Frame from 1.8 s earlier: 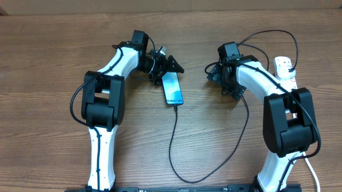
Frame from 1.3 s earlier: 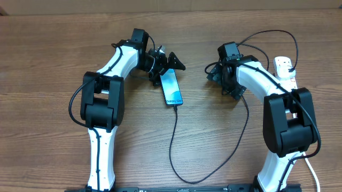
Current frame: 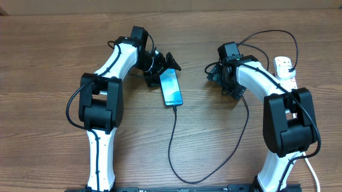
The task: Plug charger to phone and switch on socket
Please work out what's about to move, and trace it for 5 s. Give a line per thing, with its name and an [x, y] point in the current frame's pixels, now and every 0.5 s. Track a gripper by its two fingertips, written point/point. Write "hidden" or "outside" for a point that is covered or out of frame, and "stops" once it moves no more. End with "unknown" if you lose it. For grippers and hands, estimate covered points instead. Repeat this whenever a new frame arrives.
robot's left gripper: [163, 84]/[179, 70] [161, 85]/[177, 71] [159, 86]/[176, 72] [115, 76]/[140, 70] [116, 62]/[144, 60] stops
robot's right gripper: [214, 79]/[233, 93] [214, 79]/[233, 93] [214, 79]/[233, 93] [214, 79]/[232, 93] [214, 78]/[232, 92] [209, 74]/[226, 88] [206, 74]/[224, 88] [194, 77]/[213, 88] [237, 36]/[259, 52] [306, 37]/[321, 61] [292, 53]/[306, 71]

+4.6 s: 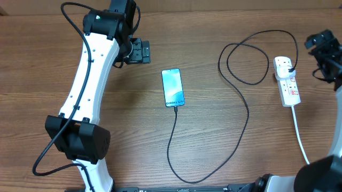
robot's right gripper: [310, 40]/[325, 63] [291, 54]/[306, 72] [293, 57]/[310, 74] [291, 58]/[309, 74] [287, 62]/[303, 77] [281, 64]/[296, 78] [277, 64]/[293, 78] [277, 64]/[293, 78] [276, 63]/[291, 78] [276, 63]/[291, 78] [277, 68]/[292, 84]

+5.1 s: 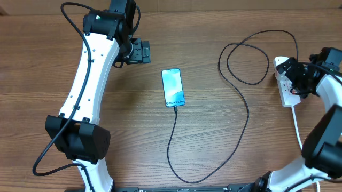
robot's left gripper: [116, 62]/[144, 60] [116, 62]/[144, 60] [116, 62]/[144, 60] [116, 62]/[144, 60] [116, 62]/[144, 60] [116, 62]/[144, 60] [114, 44]/[143, 41] [105, 23]/[139, 20] [99, 34]/[134, 38] [97, 68]/[130, 75] [92, 88]/[125, 93]
robot's right gripper: [279, 67]/[295, 84] [302, 54]/[323, 73] [303, 53]/[323, 72] [298, 54]/[317, 73] stops

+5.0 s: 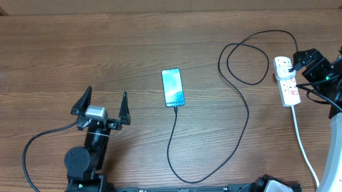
robot's left gripper: [92, 88]/[125, 93] [94, 102]/[125, 106] [95, 112]/[124, 114] [91, 113]/[120, 113] stops
robot's right gripper: [296, 55]/[315, 74] [296, 55]/[315, 74] [296, 55]/[315, 74] [296, 55]/[315, 74] [296, 55]/[315, 74] [296, 55]/[315, 74] [296, 55]/[315, 74] [296, 55]/[315, 74] [296, 55]/[315, 74] [303, 50]/[327, 66] [265, 80]/[291, 81]

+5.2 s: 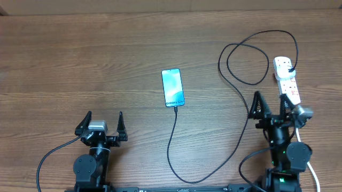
robot's right gripper: [258, 93]/[282, 95] [251, 107]/[273, 112] [252, 106]/[279, 107] [244, 109]/[272, 105] stops

